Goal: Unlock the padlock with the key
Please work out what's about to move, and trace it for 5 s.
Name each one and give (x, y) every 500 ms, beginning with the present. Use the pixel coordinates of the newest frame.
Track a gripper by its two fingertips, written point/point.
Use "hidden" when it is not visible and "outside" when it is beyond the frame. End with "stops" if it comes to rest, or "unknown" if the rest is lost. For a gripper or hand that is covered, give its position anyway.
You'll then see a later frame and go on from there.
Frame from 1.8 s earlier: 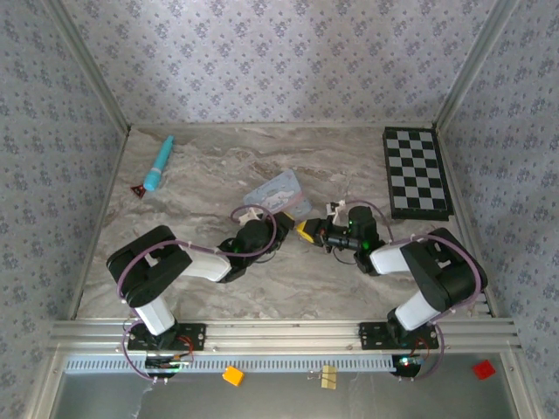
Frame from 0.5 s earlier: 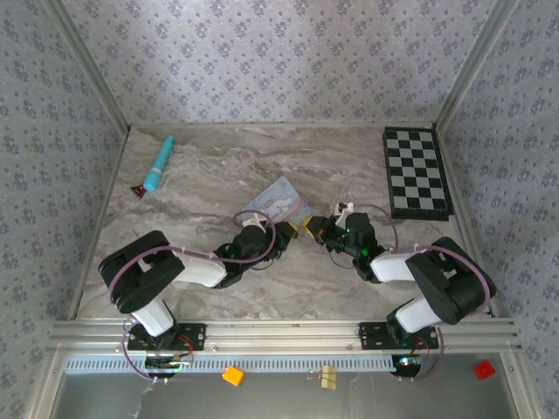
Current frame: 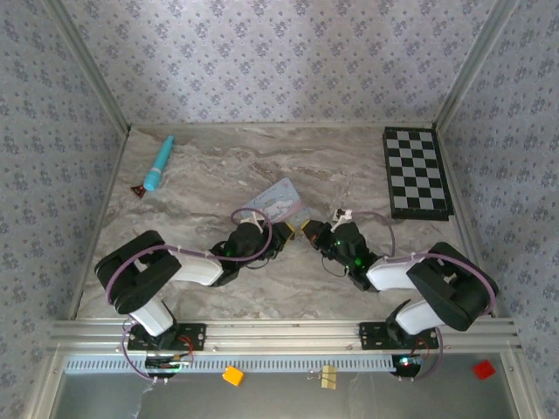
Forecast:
light blue tin box: (276, 207) (273, 204) (272, 202) (275, 203) (279, 203) (283, 205) (287, 206) (291, 205) (285, 209) (277, 214) (267, 222)
small silver key: (299, 230) (296, 232) (293, 228) (293, 229) (296, 232) (299, 231) (301, 231) (303, 233) (298, 236) (291, 239) (278, 248)
robot's left gripper: (293, 231)/(294, 229) (290, 229)/(291, 226) (285, 222)/(286, 220) (288, 223)/(289, 221) (290, 226)/(291, 223) (293, 227)/(293, 225) (295, 228)/(296, 226) (298, 226)/(299, 224) (302, 227)/(303, 225) (288, 232)/(290, 230) (273, 239)/(275, 237)
robot's right gripper: (301, 225)/(301, 225) (300, 228)/(300, 228) (296, 224)/(296, 224) (298, 226)/(298, 226) (300, 229)/(300, 229) (304, 227)/(304, 227) (306, 228)/(306, 228) (305, 226)/(305, 226) (306, 227)/(307, 227) (304, 237)/(316, 236) (283, 266)/(294, 249)

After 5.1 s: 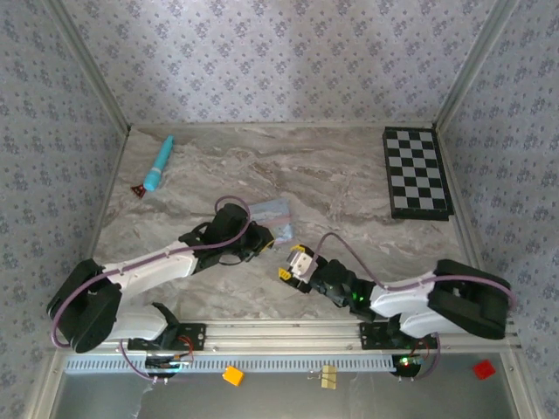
light blue tin box: (265, 223) (261, 226) (261, 226) (261, 226) (261, 226) (263, 225) (266, 224) (266, 223) (268, 221) (277, 217) (285, 215)
small black padlock: hidden hidden hidden hidden hidden hidden (274, 249) (280, 252) (284, 248) (297, 241) (307, 234)
robot's left gripper: (271, 241)/(273, 239) (267, 244)/(269, 241) (266, 244)/(268, 242) (267, 244)/(269, 242) (268, 243)/(270, 241) (269, 244)/(271, 242) (261, 246)/(275, 238) (234, 238)/(253, 228) (231, 235)/(251, 224) (249, 234)/(266, 224) (259, 237)/(276, 226)
robot's right gripper: (281, 267)/(291, 251) (271, 257)/(277, 246) (271, 254)/(276, 247) (271, 252)/(273, 248) (271, 249)/(272, 247) (273, 251)/(273, 251) (281, 260)/(281, 260) (285, 260)/(285, 260) (290, 256)/(290, 256) (299, 250)/(300, 250) (310, 243)/(310, 243)

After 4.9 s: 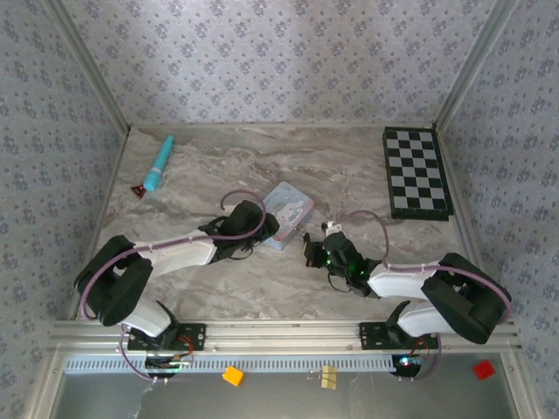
light blue tin box: (284, 216) (287, 215) (288, 213) (290, 212) (287, 205) (272, 182) (266, 179) stops
small black padlock: (306, 236) (310, 229) (314, 222) (317, 214) (336, 215) (347, 223) hidden hidden hidden hidden hidden
robot's left gripper: (257, 237)/(274, 225) (266, 237)/(283, 226) (271, 237)/(288, 226) (274, 236)/(290, 225) (268, 227)/(284, 217) (246, 198)/(263, 191) (223, 223)/(250, 218) (215, 226)/(243, 220) (210, 225)/(238, 217) (202, 226)/(231, 217) (142, 205)/(177, 194)
robot's right gripper: (307, 245)/(307, 245) (309, 239)/(310, 239) (313, 231)/(314, 231) (314, 222)/(314, 222) (335, 224)/(335, 224) (346, 233)/(347, 233) (342, 238)/(342, 238) (326, 242)/(326, 242) (313, 251)/(321, 245) (311, 237)/(339, 224) (368, 208)/(403, 211)

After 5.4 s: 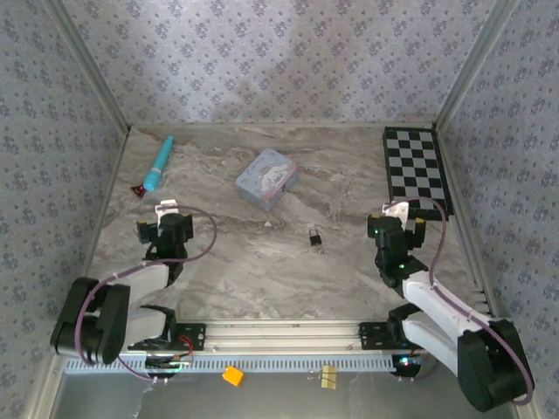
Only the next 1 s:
robot's left gripper: (147, 221)/(179, 216) (157, 205)/(189, 202) (152, 201)/(182, 196)
robot's right gripper: (381, 216)/(415, 220) (368, 210)/(400, 209) (374, 201)/(405, 202)

